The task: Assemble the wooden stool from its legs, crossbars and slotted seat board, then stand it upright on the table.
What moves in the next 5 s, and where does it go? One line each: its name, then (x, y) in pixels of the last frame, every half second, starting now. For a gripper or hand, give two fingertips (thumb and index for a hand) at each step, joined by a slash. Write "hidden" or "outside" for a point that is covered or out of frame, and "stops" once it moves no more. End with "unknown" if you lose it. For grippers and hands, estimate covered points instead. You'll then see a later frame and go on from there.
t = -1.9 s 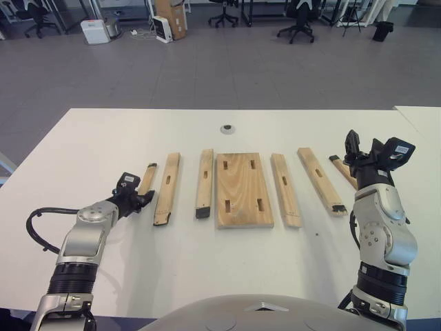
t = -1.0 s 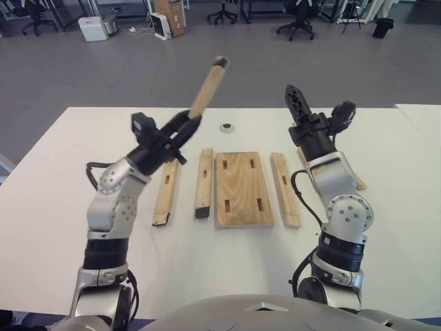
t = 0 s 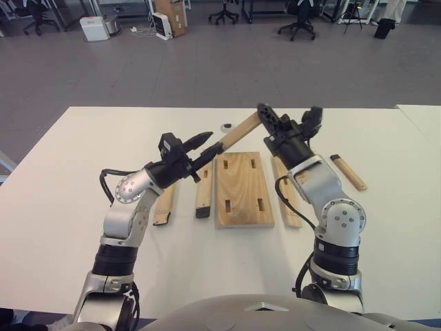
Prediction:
short wooden crossbar: (240, 132) (279, 152) (302, 166) (301, 171) (301, 175) (306, 176) (309, 173) (315, 110) (307, 79) (280, 91) (247, 128)
slotted wooden stool leg: (286, 190) (288, 190) (290, 191) (292, 195) (294, 199) (296, 198) (297, 192) (271, 131) (244, 106) (225, 113) (207, 134)
left gripper: (213, 132)/(223, 143) (200, 138)/(212, 146) (192, 143)/(205, 149) (193, 146)/(205, 153) (194, 150)/(205, 157) (197, 157)/(209, 163) (195, 156)/(207, 162) (218, 110)/(222, 116) (238, 70)/(234, 71) (227, 67)/(225, 68) (211, 101)/(215, 111)
right gripper: (258, 104)/(265, 105) (290, 130)/(299, 132) (308, 147)/(319, 150) (305, 152)/(316, 154) (302, 158)/(313, 159) (295, 190)/(311, 191) (292, 206)/(311, 206) (276, 163)/(294, 158) (258, 150)/(274, 139) (264, 153)/(277, 145) (291, 156)/(302, 153)

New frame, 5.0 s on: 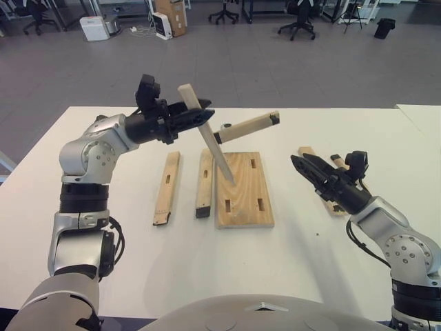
short wooden crossbar: (247, 128) (243, 167) (248, 174) (253, 181) (256, 187) (259, 191) (260, 193) stops
slotted wooden stool leg: (207, 134) (203, 168) (208, 173) (213, 178) (217, 184) (219, 189) (220, 192) stops
wooden leg with black-taped end: (205, 183) (205, 183) (205, 183) (205, 183) (205, 183) (205, 183) (203, 183) (200, 181) (200, 159) (264, 108) (301, 75)
left gripper: (211, 101)/(215, 111) (211, 140)/(212, 158) (217, 148)/(217, 166) (225, 157)/(225, 175) (223, 167)/(226, 183) (204, 180)/(217, 189) (191, 188)/(209, 193) (185, 189)/(201, 193) (182, 170)/(197, 174) (215, 130)/(228, 142) (234, 101)/(245, 116)
right gripper: (291, 156)/(302, 153) (294, 158)/(307, 157) (294, 159)/(307, 157) (293, 161)/(307, 160) (295, 160)/(310, 159) (304, 154)/(319, 155) (308, 150)/(324, 152) (308, 150)/(323, 152) (316, 137)/(331, 139) (345, 51)/(327, 63) (357, 8)/(327, 23)

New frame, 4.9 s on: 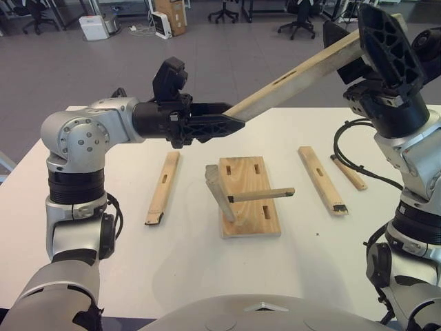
short wooden crossbar: (262, 194) (262, 194) (262, 194) (260, 194) (253, 193) (246, 192) (240, 188) (255, 181) (276, 172) (280, 169) (281, 171)
slotted wooden stool leg: (220, 192) (220, 192) (220, 192) (219, 192) (211, 189) (204, 186) (200, 183) (219, 181) (244, 181) (252, 181) (253, 181)
slotted wooden seat board: (248, 197) (248, 197) (248, 197) (247, 197) (243, 196) (239, 195) (236, 193) (242, 188) (251, 183) stops
wooden leg with black-taped end: (302, 77) (300, 68) (333, 139) (320, 163) (306, 184) (296, 183) (282, 184) (291, 172) (306, 157) (308, 154) (307, 153)
left gripper: (234, 106)/(245, 123) (235, 79)/(243, 87) (192, 148)/(206, 154) (197, 167)/(210, 173) (201, 183)/(213, 189) (202, 184)/(212, 191) (199, 188)/(209, 197) (210, 188)/(222, 197) (225, 187)/(239, 195) (228, 184)/(243, 192) (228, 179)/(243, 187)
right gripper: (361, 4)/(326, 21) (340, 22)/(331, 32) (337, 122)/(345, 112) (325, 150)/(328, 137) (312, 175)/(311, 159) (300, 177)/(297, 160) (279, 183)/(278, 164) (281, 188)/(284, 170) (289, 192)/(296, 176) (297, 101)/(316, 72) (279, 79)/(303, 52)

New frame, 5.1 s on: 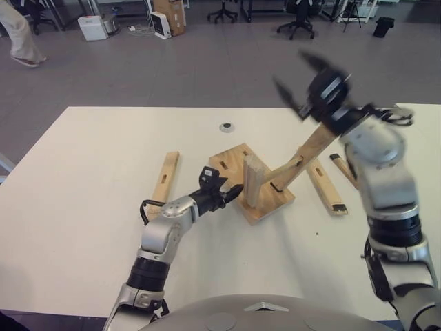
short wooden crossbar: (281, 171) (279, 172) (282, 171) (290, 163) (290, 157) (283, 159) (283, 159) (281, 163) (279, 168) (268, 162) (250, 149)
slotted wooden stool leg: (253, 181) (251, 182) (258, 183) (283, 182) (296, 179) (281, 180) (281, 180) (287, 185) (293, 190) (271, 178) (229, 153)
slotted wooden seat board: (251, 183) (250, 183) (250, 183) (248, 186) (245, 187) (238, 186) (238, 186) (239, 194) (241, 202) (245, 204) (251, 203)
wooden leg with black-taped end: (307, 153) (305, 154) (307, 154) (300, 143) (295, 136) (289, 137) (289, 137) (282, 141) (275, 144) (272, 142) (271, 137)
white handheld controller: hidden hidden hidden hidden hidden (83, 164) (63, 279) (57, 293) (51, 306) hidden hidden
left gripper: (228, 178)/(243, 185) (249, 142)/(264, 158) (272, 120)/(289, 141) (312, 132)/(323, 141) (233, 0)/(247, 2) (179, 147)/(194, 151) (197, 152)/(207, 159) (204, 158)/(211, 166) (210, 164)/(215, 174) (213, 173)/(218, 184) (212, 183)/(219, 197)
right gripper: (274, 78)/(299, 52) (287, 107)/(303, 96) (295, 128)/(306, 125) (292, 106)/(305, 104) (355, 25)/(365, 26) (271, 241)/(278, 223) (258, 206)/(276, 194) (271, 216)/(281, 202) (284, 226)/(287, 210) (287, 212)/(292, 198) (284, 182)/(296, 173)
human hand on the left: outside outside outside outside outside (136, 103)/(77, 93) (108, 200)/(72, 197) (112, 236)/(81, 230) (116, 272)/(90, 263) outside outside

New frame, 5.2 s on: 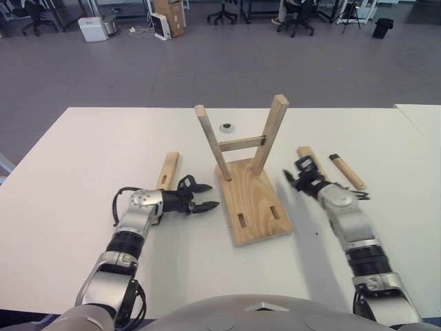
wooden leg with black-edged end: (163, 188) (163, 188) (163, 188) (163, 188) (163, 188) (163, 188) (163, 188) (162, 188) (159, 190) (156, 193) (153, 192)
short wooden crossbar: (349, 172) (349, 172) (341, 127) (300, 51) (230, 52) (164, 82) (137, 125) (154, 162) (149, 165) (147, 168) (144, 168)
left gripper: (212, 188)/(220, 203) (192, 167)/(204, 179) (186, 119)/(201, 127) (206, 29)/(226, 31) (222, 16)/(243, 17) (155, 57)/(170, 58) (128, 108)/(140, 109) (147, 148)/(157, 147) (144, 151)/(153, 151) (142, 164)/(156, 163) (140, 184)/(161, 185)
right gripper: (283, 170)/(298, 163) (348, 175)/(362, 169) (341, 141)/(354, 135) (297, 72)/(313, 61) (279, 62)/(297, 50) (343, 66)/(364, 60) (379, 84)/(402, 83) (373, 108)/(394, 107) (364, 110)/(385, 109) (359, 115)/(381, 114) (357, 126)/(379, 126)

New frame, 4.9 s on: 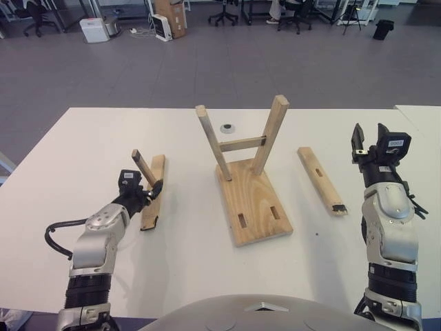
short wooden crossbar: (243, 144) (243, 144) (243, 144) (243, 144) (243, 144) (243, 144) (243, 144) (243, 144) (243, 144) (239, 141) (223, 143)
slotted wooden stool leg: (213, 143) (213, 143) (213, 143) (213, 143) (213, 143) (213, 143) (213, 143) (213, 143) (213, 143) (210, 139) (192, 141)
slotted wooden seat board: (253, 202) (253, 202) (253, 202) (253, 202) (253, 202) (253, 202) (253, 202) (253, 202) (253, 202) (247, 197) (232, 201)
wooden leg with black-taped end: (270, 134) (270, 134) (270, 134) (270, 134) (270, 134) (270, 134) (270, 134) (270, 134) (270, 134) (265, 132) (250, 137)
wooden leg with black-edged end: (154, 192) (150, 192) (147, 123) (194, 110) (241, 98) (288, 85) (322, 158) (306, 170) (311, 178) (313, 177) (299, 181)
short wooden crossbar: (145, 168) (142, 169) (136, 91) (172, 74) (207, 57) (242, 40) (276, 153) (260, 176) (269, 181) (271, 179) (267, 180)
left gripper: (141, 179)/(163, 180) (136, 205)/(156, 205) (131, 134)/(149, 137) (160, 125)/(175, 131) (190, 116)/(202, 124) (219, 107)/(228, 118) (196, 171)/(200, 179) (205, 180)/(209, 188) (205, 183)/(209, 191) (207, 183)/(212, 192) (213, 194)/(219, 203)
right gripper: (358, 123)/(379, 123) (356, 134)/(378, 135) (340, 110)/(360, 110) (328, 97)/(346, 96) (316, 84)/(332, 83) (304, 72)/(318, 70) (327, 153)/(324, 137) (306, 170)/(303, 152) (315, 179)/(309, 160) (318, 181)/(312, 162) (311, 183)/(302, 165)

